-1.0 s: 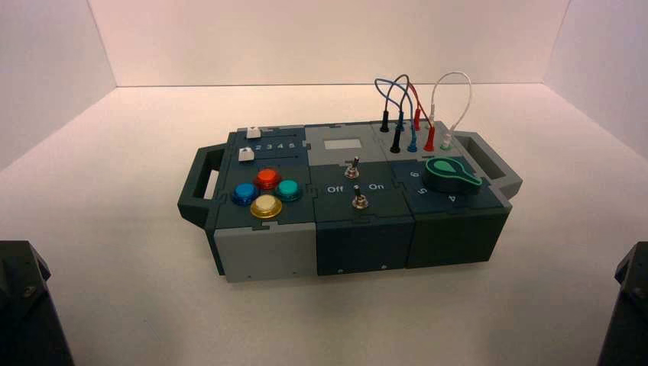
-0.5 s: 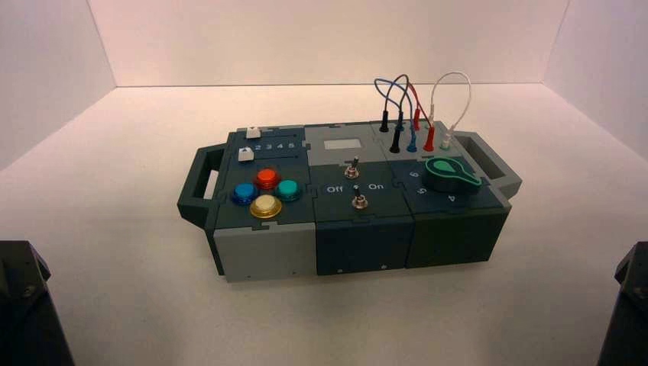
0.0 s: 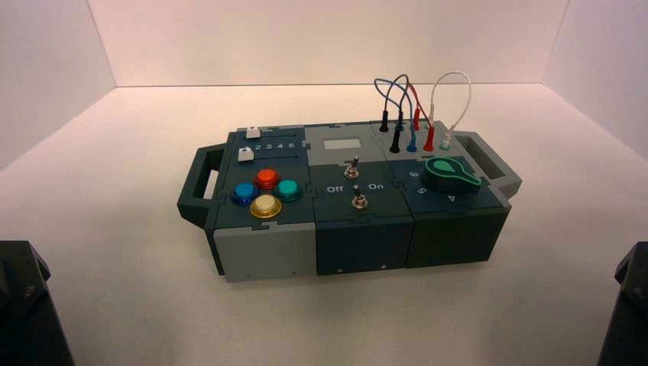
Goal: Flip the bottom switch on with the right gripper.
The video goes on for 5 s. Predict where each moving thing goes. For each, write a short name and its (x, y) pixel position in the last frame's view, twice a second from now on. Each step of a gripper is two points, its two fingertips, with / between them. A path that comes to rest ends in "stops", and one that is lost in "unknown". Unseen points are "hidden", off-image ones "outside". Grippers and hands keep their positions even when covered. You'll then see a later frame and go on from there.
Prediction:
left gripper: outside outside outside (131, 3)/(135, 0) (130, 2)/(133, 0) (155, 24)/(160, 17) (167, 56)/(174, 49) (165, 76)/(173, 69) (166, 109)/(173, 103) (181, 139)/(187, 135) (196, 169)/(202, 167)
right gripper: outside outside outside outside outside outside (516, 0)/(519, 3) (485, 1)/(489, 5) (448, 4)/(453, 10) (412, 27)/(418, 34) (377, 51)/(383, 58)

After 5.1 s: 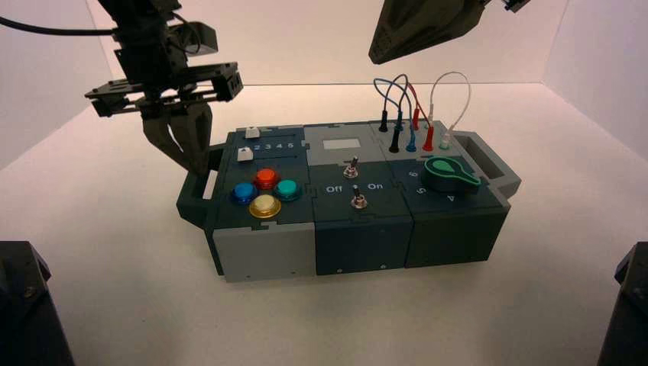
left gripper: (198, 175)/(205, 173) (205, 178)/(210, 176) (210, 179)/(215, 179) (212, 177)/(217, 177) (213, 177)/(218, 177) (214, 177)/(219, 177) (215, 177)/(220, 177) (217, 177)/(222, 177) stops
right gripper: (370, 56)/(376, 63) (363, 75)/(368, 82) (355, 92)/(361, 99) (346, 112)/(352, 119) (338, 174)/(343, 180) (322, 191)/(327, 195) (320, 206)/(325, 209) (326, 202)/(331, 204) (333, 197)/(338, 199) (343, 196)/(348, 198) (349, 194)/(354, 197)

